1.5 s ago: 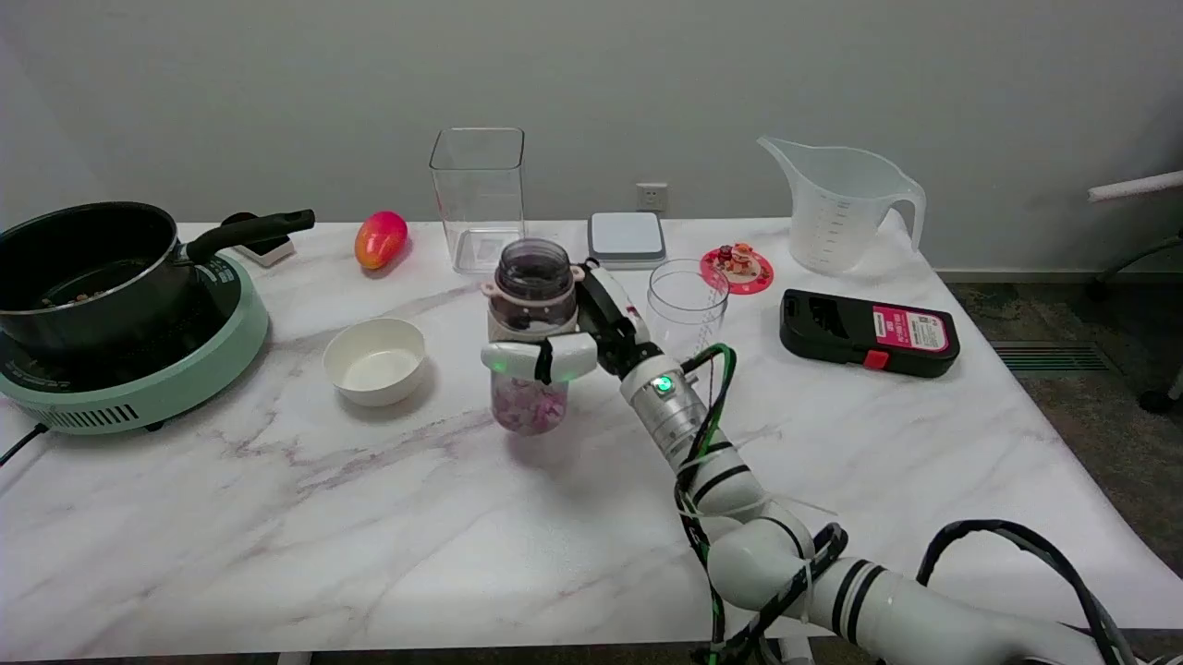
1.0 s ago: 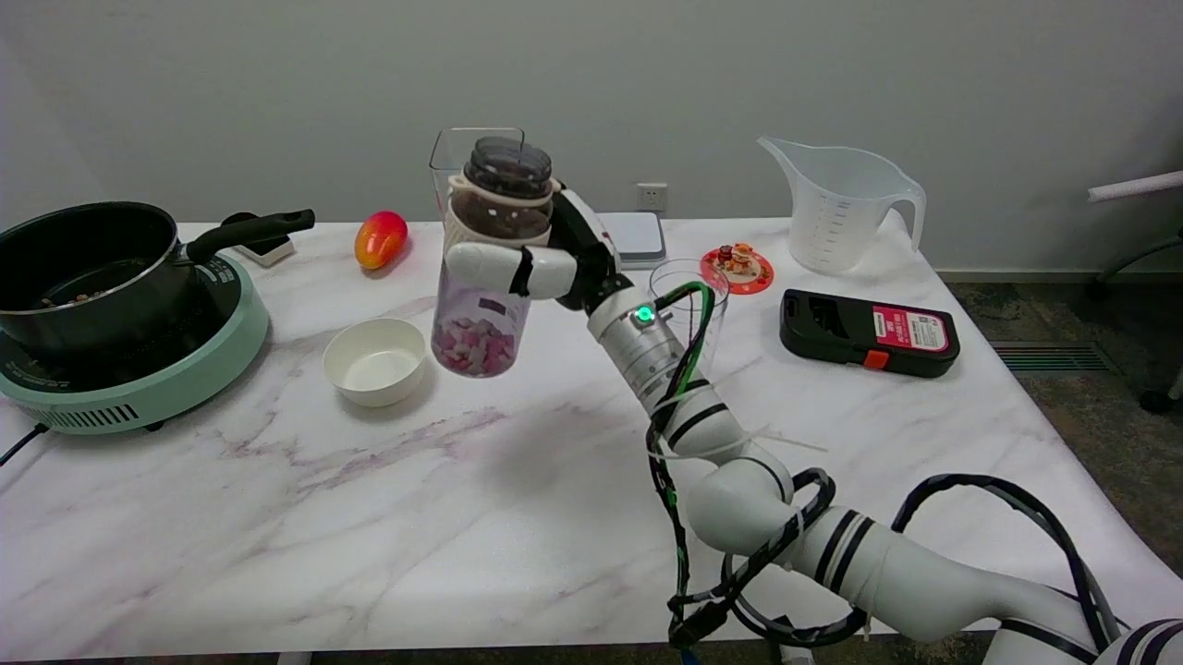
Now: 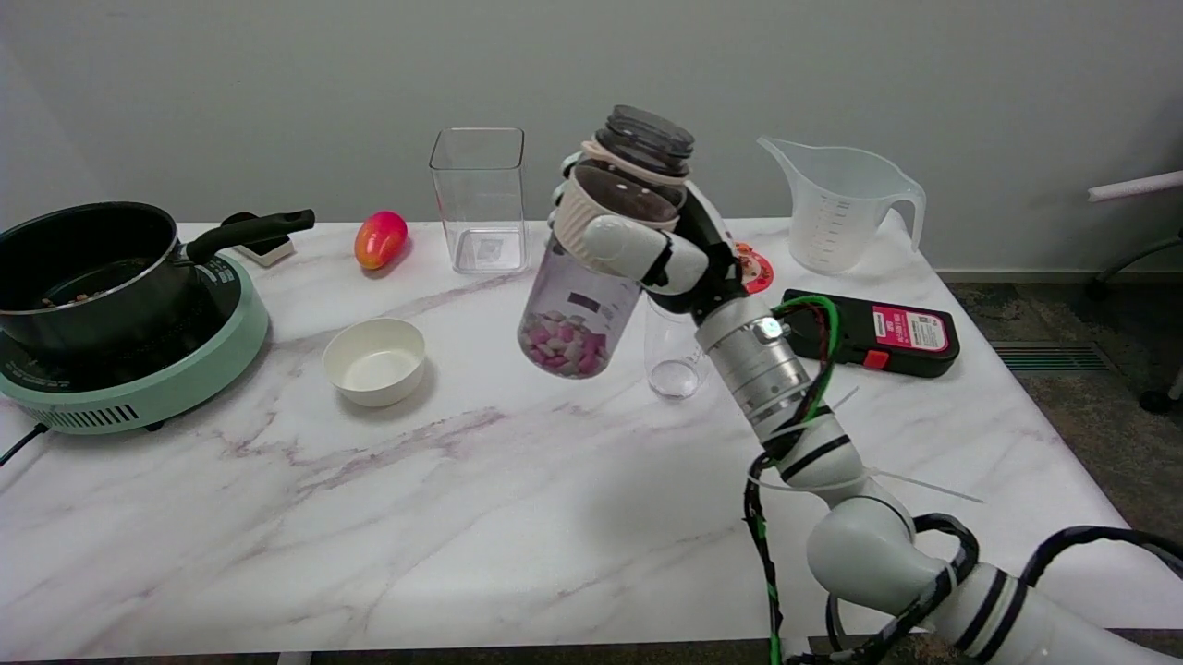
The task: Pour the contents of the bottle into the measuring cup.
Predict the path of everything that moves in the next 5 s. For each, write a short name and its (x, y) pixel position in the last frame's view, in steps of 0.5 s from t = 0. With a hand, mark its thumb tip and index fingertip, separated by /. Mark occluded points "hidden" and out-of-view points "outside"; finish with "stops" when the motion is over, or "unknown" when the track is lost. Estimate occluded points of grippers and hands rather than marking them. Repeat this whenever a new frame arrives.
clear bottle with beige sleeve: (604, 244) (709, 253) (813, 262) (876, 264) (876, 254) (876, 244) (862, 241) (846, 242) (835, 239) (829, 234) (822, 228)
five-fingered robot hand: (590, 235)/(571, 168) (685, 250)/(681, 178) (780, 264)/(790, 188) (834, 271)/(856, 190) (827, 266)/(856, 181) (820, 261)/(856, 172) (801, 266)/(834, 171) (785, 281)/(807, 178) (778, 288)/(788, 181) (778, 290)/(774, 182) (778, 291)/(761, 183)

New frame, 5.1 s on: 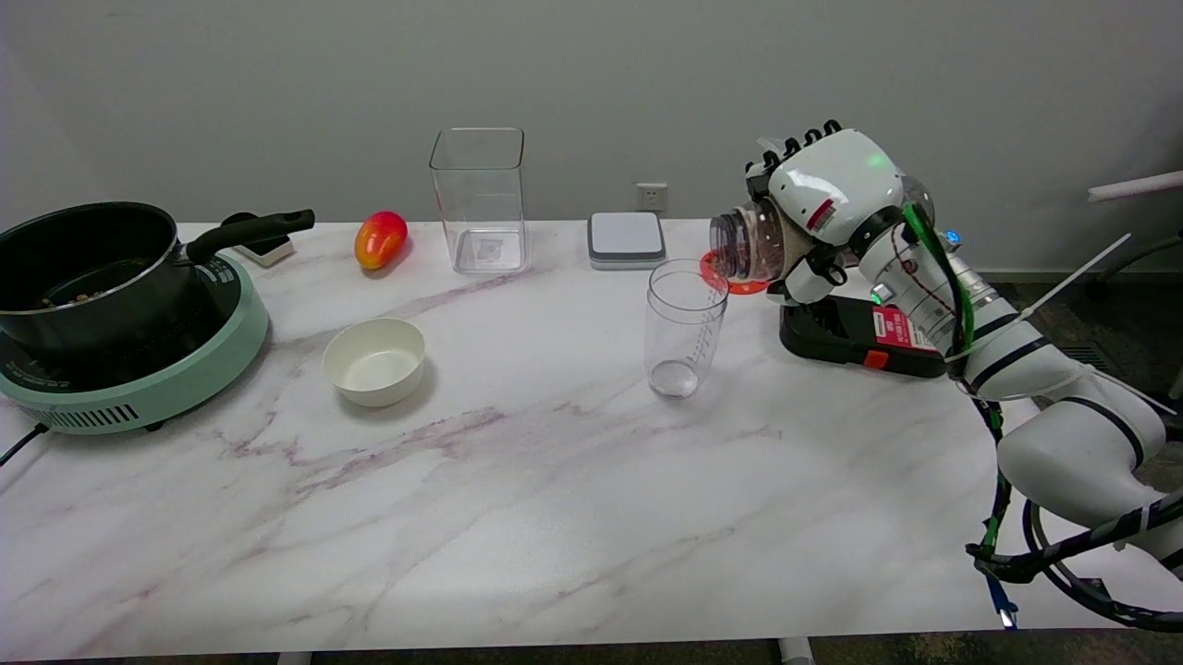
clear bottle with beige sleeve: (821, 227) (814, 220) (808, 212) (792, 204) (789, 205) (792, 194) (795, 183) (792, 173) (793, 172) (799, 171) (804, 170)
five-fingered robot hand: (778, 292)/(758, 183) (775, 288)/(746, 181) (771, 284)/(734, 179) (762, 280)/(714, 176) (762, 283)/(710, 181) (766, 273)/(711, 176) (771, 264)/(711, 170) (768, 257)/(706, 164) (767, 257)/(702, 166) (773, 256)/(706, 167) (778, 255)/(711, 169)

